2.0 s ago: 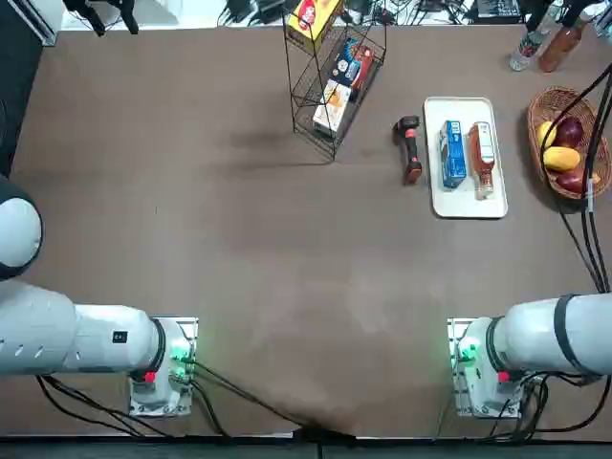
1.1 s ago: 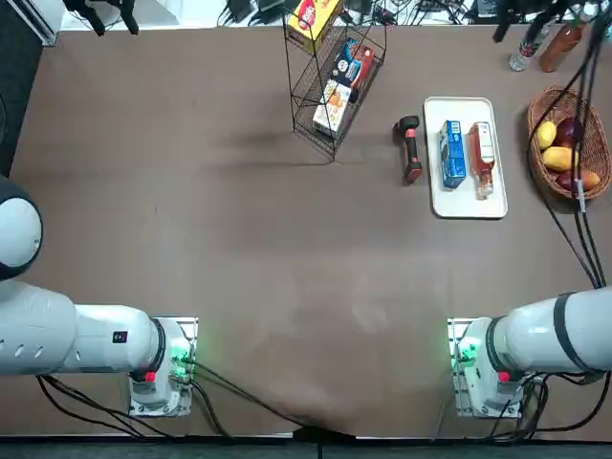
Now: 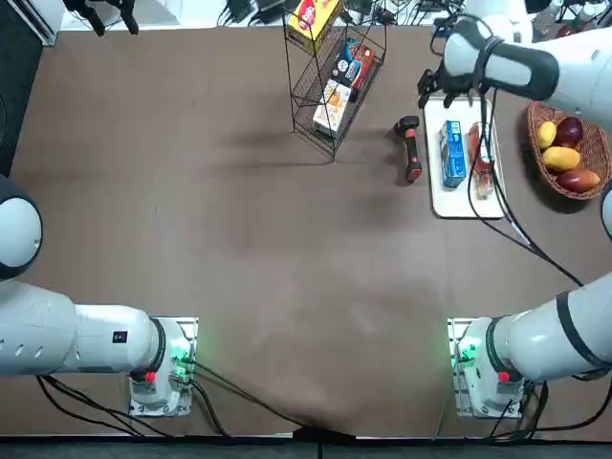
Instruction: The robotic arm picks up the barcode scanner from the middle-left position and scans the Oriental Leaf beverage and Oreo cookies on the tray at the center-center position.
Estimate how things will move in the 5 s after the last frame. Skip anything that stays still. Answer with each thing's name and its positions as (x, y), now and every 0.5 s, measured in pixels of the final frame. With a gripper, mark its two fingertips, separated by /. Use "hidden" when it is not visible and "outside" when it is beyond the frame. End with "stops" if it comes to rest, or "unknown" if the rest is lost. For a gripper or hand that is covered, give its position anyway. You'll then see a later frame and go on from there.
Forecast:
black and red barcode scanner: (409, 148) (409, 148) (409, 148) (409, 148) (409, 148) (411, 146) (416, 136) (434, 120) (457, 120) (466, 127) (470, 130)
right gripper: (421, 107)/(447, 106) (404, 127)/(429, 127) (397, 137)/(421, 137) (397, 142)/(420, 142) (400, 148)/(418, 147) (403, 148)/(418, 147) (409, 138)/(423, 138) (427, 121)/(441, 122) (450, 122)/(464, 123) (459, 128)/(472, 129) (462, 131)/(476, 132)

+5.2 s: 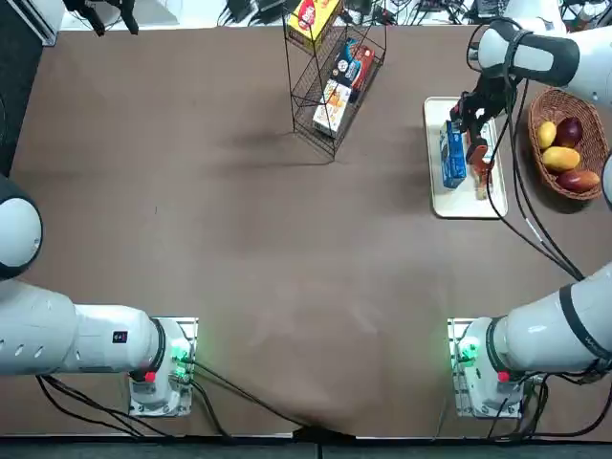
black and red barcode scanner: (471, 130) (485, 126) (499, 122) (503, 126) (503, 132) (500, 128) (466, 115) (427, 123) (409, 138) (406, 142) (404, 143)
right gripper: (463, 131)/(476, 132) (477, 126)/(491, 128) (491, 121)/(505, 124) (494, 126)/(509, 129) (494, 132)/(509, 135) (491, 128)/(506, 131) (458, 116)/(473, 117) (420, 126)/(434, 126) (402, 141)/(416, 141) (399, 144)/(414, 144) (396, 141)/(415, 142)

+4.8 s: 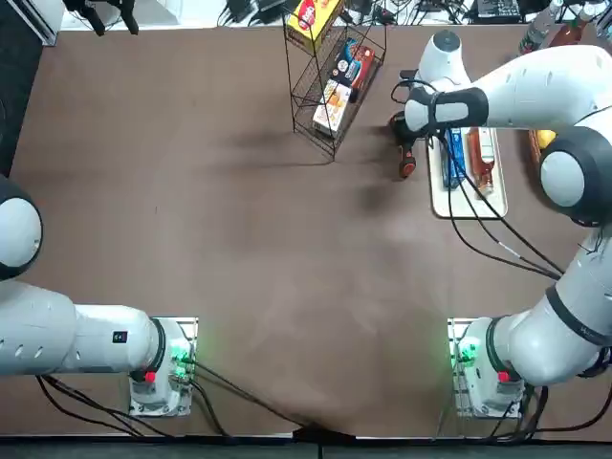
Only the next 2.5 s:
right gripper: (398, 145)/(413, 145) (394, 137)/(418, 138) (405, 119)/(433, 120) (444, 81)/(471, 81) (479, 51)/(510, 50) (507, 32)/(542, 30)

